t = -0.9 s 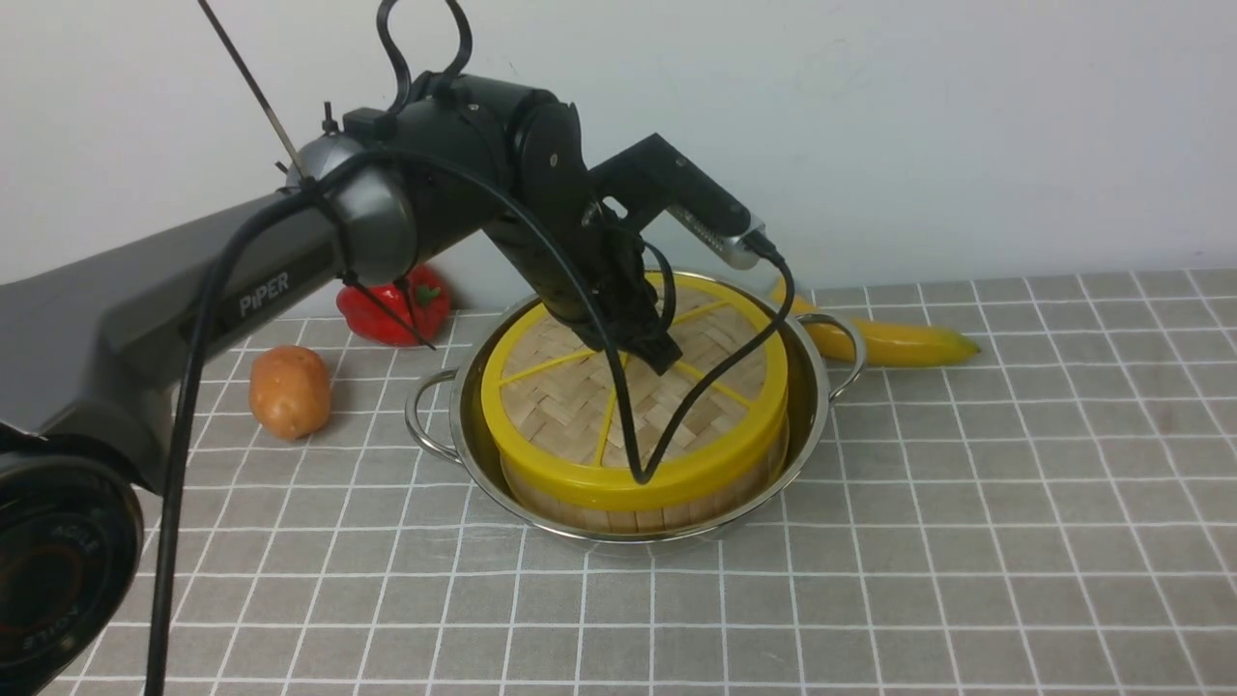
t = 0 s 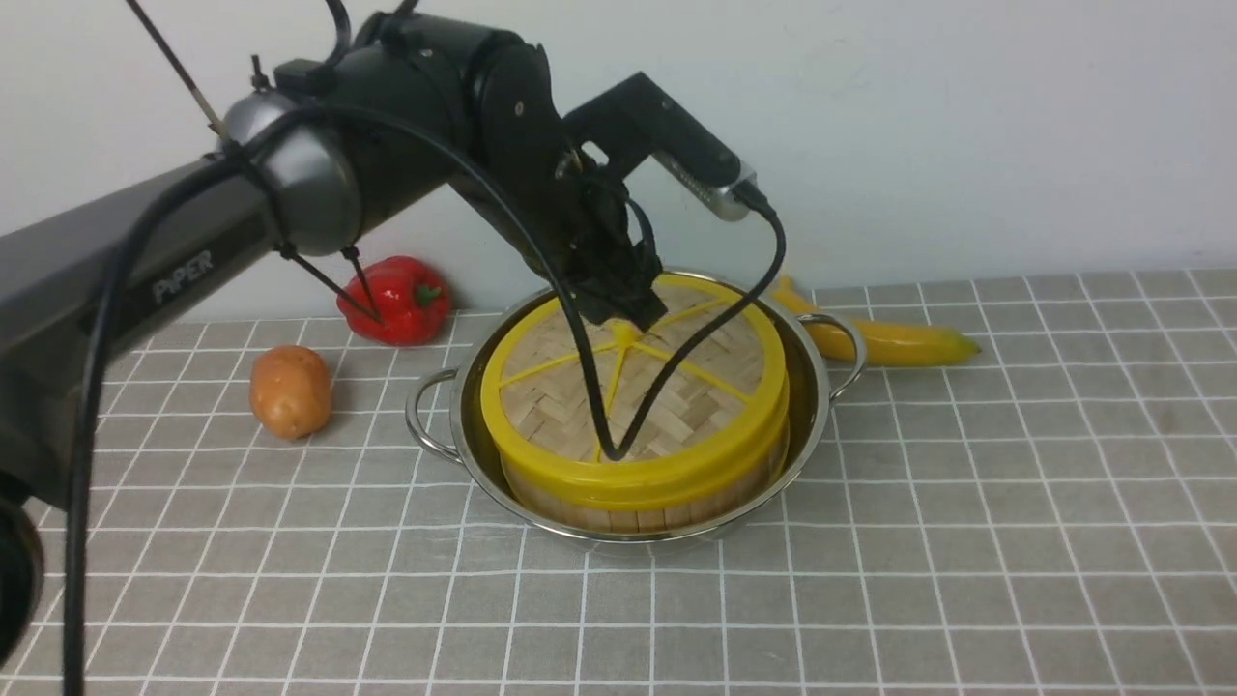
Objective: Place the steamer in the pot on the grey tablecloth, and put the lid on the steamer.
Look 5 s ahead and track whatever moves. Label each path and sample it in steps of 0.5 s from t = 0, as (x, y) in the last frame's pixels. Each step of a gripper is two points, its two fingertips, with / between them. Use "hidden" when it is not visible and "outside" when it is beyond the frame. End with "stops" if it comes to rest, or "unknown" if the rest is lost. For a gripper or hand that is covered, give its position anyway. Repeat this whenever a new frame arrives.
robot's left gripper: (595, 266)/(636, 307) (558, 136)/(619, 194) outside/(568, 47) (492, 35)/(493, 36) (552, 32)/(553, 32) (570, 11)/(576, 13) (562, 9)/(572, 13) outside (76, 332)/(102, 339) (66, 662)/(94, 666) outside

